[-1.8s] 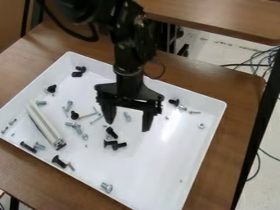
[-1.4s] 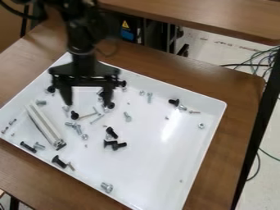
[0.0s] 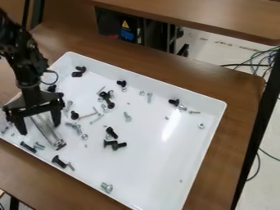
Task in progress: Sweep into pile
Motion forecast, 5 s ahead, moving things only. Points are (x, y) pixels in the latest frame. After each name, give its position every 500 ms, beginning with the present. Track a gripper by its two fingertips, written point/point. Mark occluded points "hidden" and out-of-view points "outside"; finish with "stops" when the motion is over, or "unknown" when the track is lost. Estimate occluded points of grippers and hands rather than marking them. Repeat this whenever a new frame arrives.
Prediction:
aluminium sweeper bar: (45, 125) (44, 124) (43, 119) (42, 118) (45, 110) (55, 91) (61, 84) (80, 89) (108, 98) (150, 123) (152, 125)
black socket bolt: (112, 132) (112, 132) (112, 132) (112, 132) (112, 132) (112, 132) (112, 132) (113, 132) (113, 133) (140, 155) (158, 172)
black socket bolt: (119, 146) (119, 146) (119, 146) (119, 146) (119, 146) (119, 146) (119, 146) (119, 146) (119, 146) (129, 175) (139, 184)
black countersunk screw: (110, 143) (110, 143) (110, 143) (110, 143) (110, 143) (110, 143) (110, 143) (110, 143) (110, 143) (124, 155) (136, 160)
short black screw: (75, 115) (75, 115) (75, 115) (75, 115) (75, 115) (75, 115) (75, 115) (76, 116) (100, 128) (124, 134) (138, 139)
short black screw: (122, 83) (122, 83) (122, 83) (122, 83) (122, 83) (122, 83) (122, 83) (122, 83) (140, 91) hidden hidden
black round-head screw: (110, 103) (110, 103) (110, 103) (110, 103) (110, 103) (110, 103) (110, 103) (110, 103) (117, 113) (158, 152) (182, 176)
flat black nut: (77, 75) (77, 75) (77, 75) (77, 75) (77, 75) (78, 74) (83, 75) (103, 80) (130, 88) hidden hidden
flat black nut: (105, 95) (105, 95) (105, 95) (105, 95) (105, 95) (105, 95) (105, 95) (105, 95) (124, 104) (164, 139) (189, 160)
black robot gripper: (24, 135)/(57, 126) (32, 132)/(52, 127) (35, 126)/(52, 122) (34, 125)/(51, 121) (37, 116)/(53, 114) (46, 93)/(60, 97) (52, 85)/(65, 91) (74, 88)/(85, 95) (101, 99)/(114, 105) (145, 123)/(156, 132) (148, 124)/(159, 133)

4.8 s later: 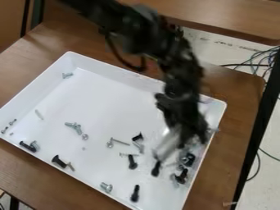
aluminium sweeper bar: (175, 138) (117, 106) (69, 100) (39, 115) (57, 126) (106, 141) (138, 155) (122, 129) (92, 113) (66, 105) (43, 112)
black countersunk screw: (59, 161) (59, 161) (59, 161) (59, 161) (70, 166) (100, 179) (111, 188) (113, 191) stops
long black bolt: (28, 146) (28, 146) (28, 146) (29, 147) (49, 156) (93, 174) (112, 184) (118, 186) stops
black socket bolt: (156, 169) (161, 177) (162, 179) (162, 179) (162, 179) (162, 179) (170, 190) (175, 196) stops
black socket bolt: (135, 193) (145, 170) (146, 164) (145, 164) (145, 164) (145, 164) (155, 192) (154, 208) stops
black countersunk screw: (132, 162) (141, 156) (143, 154) (143, 154) (143, 154) (143, 154) (162, 169) (170, 176) stops
short black screw: (138, 137) (138, 141) (138, 142) (138, 142) (139, 142) (140, 141) (163, 136) (175, 133) (175, 133) (175, 133) (172, 132)
thick silver screw: (107, 188) (107, 188) (107, 188) (107, 188) (109, 188) (115, 187) (126, 195) (132, 199) stops
black robot gripper: (171, 137)/(182, 148) (112, 104)/(124, 112) (65, 97)/(75, 106) (35, 113)/(45, 121) (53, 126)/(63, 133) (102, 140)/(113, 148) (131, 155)/(145, 162) (115, 130)/(129, 136) (87, 113)/(98, 120) (63, 105)/(70, 113) (41, 112)/(47, 120)

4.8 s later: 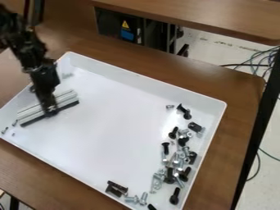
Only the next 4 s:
aluminium sweeper bar: (48, 109) (35, 116) (51, 125) (122, 142) (156, 165) (144, 156) (114, 137) (97, 135) (97, 135)
black socket bolt: (175, 196) (175, 196) (175, 196) (175, 196) (174, 200) (170, 199) (166, 197) stops
black socket bolt: (153, 208) (153, 208) (153, 208) (153, 208) (150, 208) (147, 206) (144, 205) stops
black countersunk screw: (170, 176) (170, 176) (170, 176) (170, 176) (176, 184) (178, 188) stops
short black screw: (173, 133) (169, 131) (164, 124) (164, 119) hidden hidden (170, 131) (168, 129) (165, 122)
black round-head screw: (185, 174) (185, 174) (185, 174) (185, 174) hidden hidden (182, 166) stops
flat black nut: (192, 158) (192, 158) (192, 158) (192, 158) (194, 154) (194, 152) stops
black robot gripper: (45, 108)/(51, 117) (34, 117)/(41, 125) (48, 125)/(57, 132) (118, 142)/(128, 149) (150, 165)/(165, 172) (137, 158)/(154, 163) (106, 139)/(123, 142) (87, 132)/(106, 134) (75, 110)/(105, 109)

